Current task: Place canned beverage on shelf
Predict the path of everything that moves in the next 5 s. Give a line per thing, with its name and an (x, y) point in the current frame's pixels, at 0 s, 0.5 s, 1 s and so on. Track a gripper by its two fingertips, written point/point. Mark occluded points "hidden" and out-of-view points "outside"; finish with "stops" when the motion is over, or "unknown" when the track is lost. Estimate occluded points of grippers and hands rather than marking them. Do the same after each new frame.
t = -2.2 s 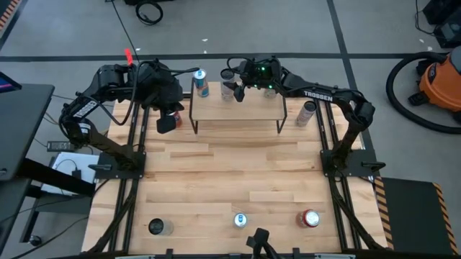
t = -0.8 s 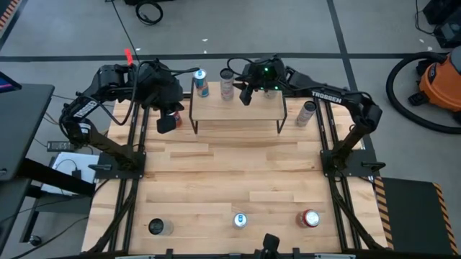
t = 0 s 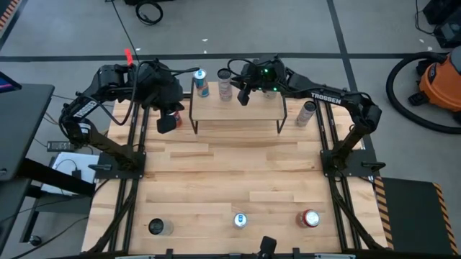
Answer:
robot's right gripper: (230, 83)/(231, 79) (231, 84)/(233, 81) (237, 90)/(238, 86) (243, 98)/(245, 92) (247, 121)/(249, 108) (252, 160)/(251, 144) (256, 177)/(252, 161) (260, 186)/(252, 168) (265, 197)/(254, 179) (259, 218)/(245, 202) (259, 229)/(243, 218)

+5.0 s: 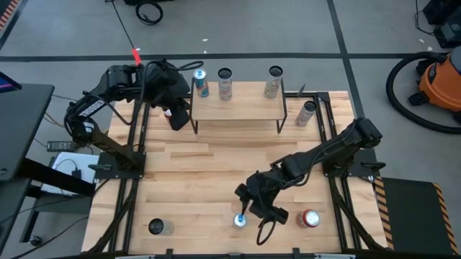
blue and silver can: (240, 220) (240, 220) (240, 220) (240, 220) (240, 220) (240, 220) (239, 220) (236, 212) (222, 178) (212, 126) (208, 98)
robot's left gripper: (191, 107)/(191, 107) (191, 109)/(191, 109) (191, 111)/(191, 111) (192, 110)/(192, 111) (192, 110)/(192, 110) (192, 110)/(192, 110) (193, 110)/(193, 110) (193, 110)/(193, 110) (187, 106)/(187, 106) (184, 99)/(184, 99) (184, 99)/(184, 99)
robot's right gripper: (259, 229)/(243, 218) (248, 230)/(233, 219) (247, 229)/(232, 218) (245, 228)/(232, 216) (246, 230)/(233, 218) (244, 230)/(232, 218) (244, 230)/(233, 219) (239, 222)/(231, 211) (222, 188)/(216, 176) (209, 132)/(207, 119) (207, 100)/(207, 87)

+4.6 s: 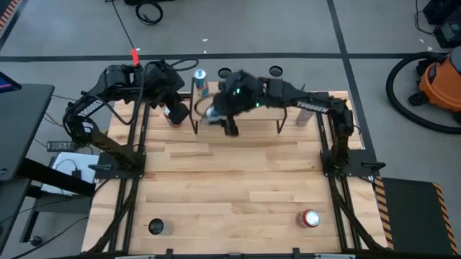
blue and silver can: (210, 115) (207, 94) (209, 98) (213, 99) (215, 100) stops
robot's right gripper: (209, 123)/(207, 110) (206, 97)/(206, 85) (209, 102)/(209, 90) (211, 103)/(212, 92) (212, 107)/(212, 96) (214, 106)/(215, 95) (214, 107)/(215, 94) (213, 107)/(214, 94) (214, 107)/(214, 93) (219, 103)/(220, 89) (230, 104)/(231, 91)

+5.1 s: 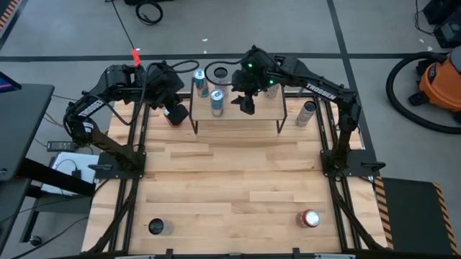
blue and silver can: (217, 103) (217, 103) (217, 103) (212, 102) (209, 102) (208, 103) (207, 103) stops
robot's right gripper: (231, 104)/(232, 93) (226, 104)/(226, 101) (225, 103)/(225, 103) (219, 103)/(219, 103) (220, 99)/(220, 99) (217, 99)/(217, 98) (214, 99)/(214, 98) (211, 99)/(211, 99) (215, 99)/(215, 99) (235, 87)/(235, 86) (243, 82)/(244, 79)

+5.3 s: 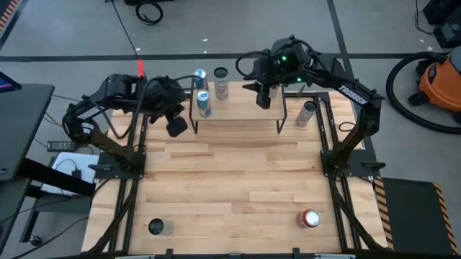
robot's right gripper: (242, 88)/(243, 80) (253, 121)/(253, 110) (263, 149)/(264, 139) (251, 163)/(252, 152) (246, 163)/(247, 153) (244, 157)/(246, 147) (243, 158)/(243, 146) (249, 170)/(247, 151) (240, 166)/(238, 146) (251, 176)/(249, 156) (275, 191)/(278, 171)

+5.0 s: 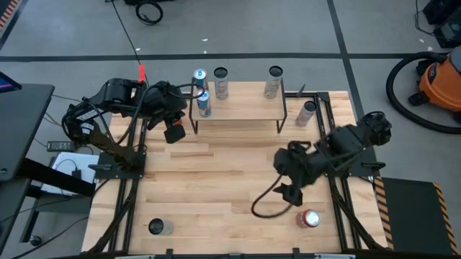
robot's right gripper: (275, 191)/(278, 171) (289, 205)/(298, 187) (306, 213)/(319, 198) (308, 225)/(321, 213) (306, 227)/(320, 215) (303, 229)/(315, 216) (308, 228)/(322, 216) (306, 227)/(319, 216) (305, 227)/(318, 216) (304, 227)/(317, 216) (301, 227)/(311, 217)

